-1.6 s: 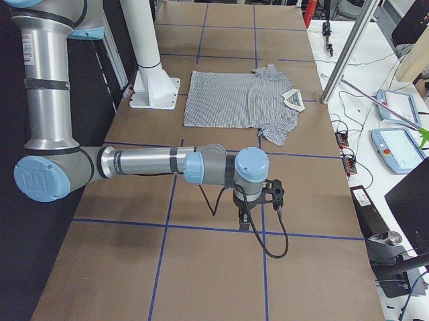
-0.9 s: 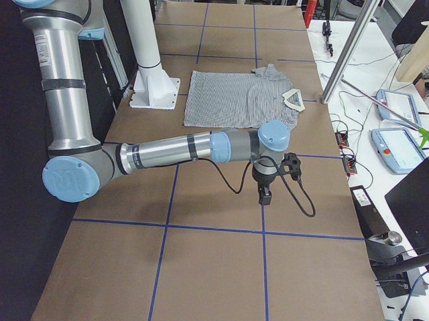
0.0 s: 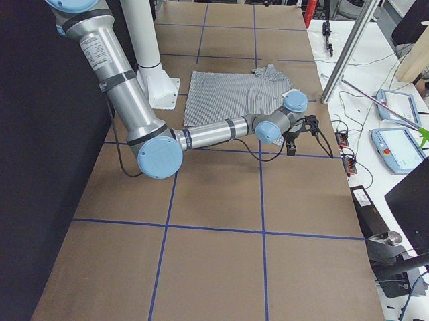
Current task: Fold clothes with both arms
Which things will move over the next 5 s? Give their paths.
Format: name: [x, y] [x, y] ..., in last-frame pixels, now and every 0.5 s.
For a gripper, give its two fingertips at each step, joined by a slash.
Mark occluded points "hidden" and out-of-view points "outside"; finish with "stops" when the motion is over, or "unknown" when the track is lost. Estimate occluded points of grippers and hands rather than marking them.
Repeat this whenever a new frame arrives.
robot's left gripper: [272, 3]/[267, 7] [274, 16]/[271, 20] [275, 19]/[273, 24] [275, 19]/[273, 23] [274, 19]/[272, 23] [274, 19]/[272, 23] [274, 18]/[272, 23] [274, 18]/[272, 23] [274, 17]/[271, 22] [273, 23]/[271, 27] [267, 44]/[269, 49]
robot's right gripper: [285, 138]/[288, 155] [282, 129]/[284, 143] [279, 135]/[281, 147] [278, 138]/[280, 149] [279, 140]/[281, 147] [283, 138]/[283, 138] [282, 126]/[282, 126] [278, 109]/[278, 109] [281, 104]/[281, 105] [279, 95]/[281, 105] [271, 88]/[272, 99]

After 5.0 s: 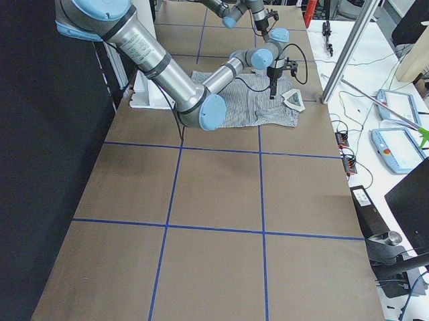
robot's left gripper: [267, 44]/[269, 49] [268, 56]/[272, 63] [267, 63]/[272, 70] [268, 65]/[272, 71] [270, 67]/[272, 69] [273, 65]/[273, 65] [273, 70]/[273, 70] [276, 81]/[276, 81] [276, 80]/[280, 83] [266, 72]/[270, 78] [250, 52]/[250, 59]
robot's right gripper: [271, 88]/[271, 99] [263, 95]/[263, 107] [261, 97]/[261, 109] [261, 97]/[261, 109] [261, 98]/[261, 111] [261, 102]/[261, 114] [261, 105]/[261, 117] [261, 107]/[261, 119] [262, 107]/[261, 120] [259, 106]/[259, 119] [230, 106]/[227, 119]

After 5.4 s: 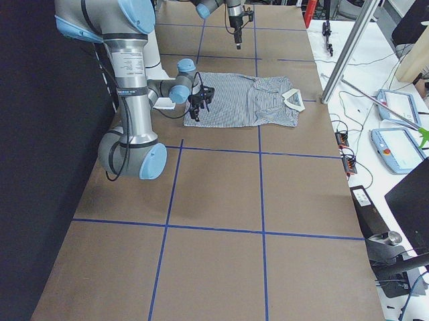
robot's left gripper: [241, 44]/[239, 50] [239, 42]/[238, 48] [238, 41]/[237, 46] [238, 41]/[237, 46] [238, 43]/[237, 48] [221, 55]/[224, 61] [199, 67]/[204, 73] [195, 67]/[201, 74] [192, 68]/[197, 75] [191, 69]/[196, 76] [193, 72]/[194, 75]
robot's right gripper: [203, 109]/[198, 121] [194, 117]/[189, 128] [192, 118]/[187, 130] [189, 123]/[187, 128] [188, 125]/[188, 125] [188, 119]/[188, 119] [189, 112]/[189, 113] stops

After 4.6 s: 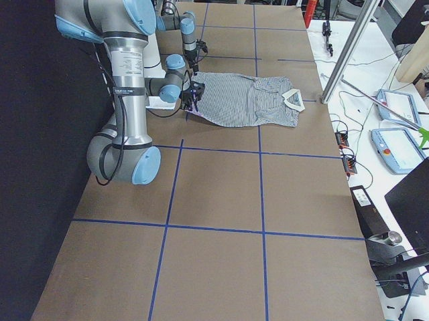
striped polo shirt: [242, 100] [242, 99] [242, 99] [233, 97] [225, 94] [222, 96] [222, 98] [228, 98] [234, 98] [236, 98] [239, 98]
robot's left gripper: [191, 69]/[196, 76] [193, 73]/[194, 74] [195, 72]/[195, 72] [194, 67]/[194, 67] [179, 53]/[179, 53] [166, 49]/[166, 49] [183, 48]/[183, 48] [204, 50]/[204, 50] [224, 52]/[224, 52] [241, 57]/[241, 57] [244, 60]/[244, 61]
robot's right gripper: [191, 110]/[191, 110] [191, 110]/[191, 110] [191, 109]/[191, 109] [186, 105]/[186, 105] [173, 97]/[172, 97] [168, 93]/[168, 93] [189, 92]/[189, 92] [218, 94]/[218, 95] [245, 99]/[245, 100] [260, 109]/[260, 109] [265, 113]/[265, 114]

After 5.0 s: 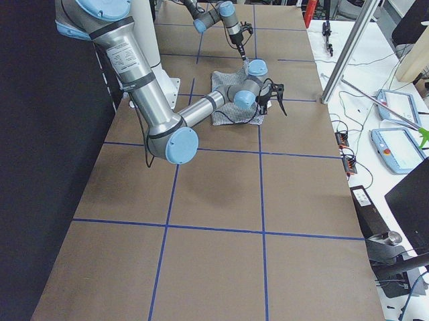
striped polo shirt: [239, 98] [239, 98] [239, 98] [239, 99] [239, 99] [239, 99] [239, 99] [239, 99] [239, 99] [239, 99] [231, 104]
robot's left gripper: [244, 61]/[245, 61] [247, 65]/[247, 65] [251, 61]/[252, 63] [249, 57]/[252, 63] [246, 56]/[250, 61] [246, 54]/[249, 59] [246, 54]/[249, 59] [245, 53]/[248, 58] stops
robot's right gripper: [265, 113]/[265, 114] [266, 112]/[266, 112] [265, 110]/[264, 115] [264, 104]/[263, 118] [247, 109]/[242, 122] [231, 111]/[225, 123] [227, 114]/[221, 125] [222, 114]/[217, 126] [220, 116]/[214, 127] [217, 120]/[214, 127] [213, 123]/[213, 123]

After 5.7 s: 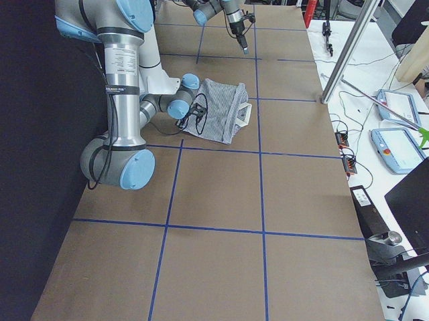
striped polo shirt: [217, 112] [210, 113] [208, 114] [208, 114] [209, 114] [209, 113] [209, 113] [213, 110] [221, 104] [232, 101] [244, 100]
robot's left gripper: [243, 50]/[246, 55] [241, 51]/[244, 56] [226, 60]/[230, 65] [203, 72]/[210, 79] [199, 79]/[207, 86] [201, 80]/[208, 86] [205, 84]/[206, 84] [216, 79]/[217, 80] [235, 75]/[236, 76] [258, 77]/[258, 77] [276, 82]/[276, 82]
robot's right gripper: [182, 127]/[182, 128] [170, 120]/[167, 124] [187, 109]/[179, 120] [205, 97]/[198, 111] [212, 93]/[206, 107] stops

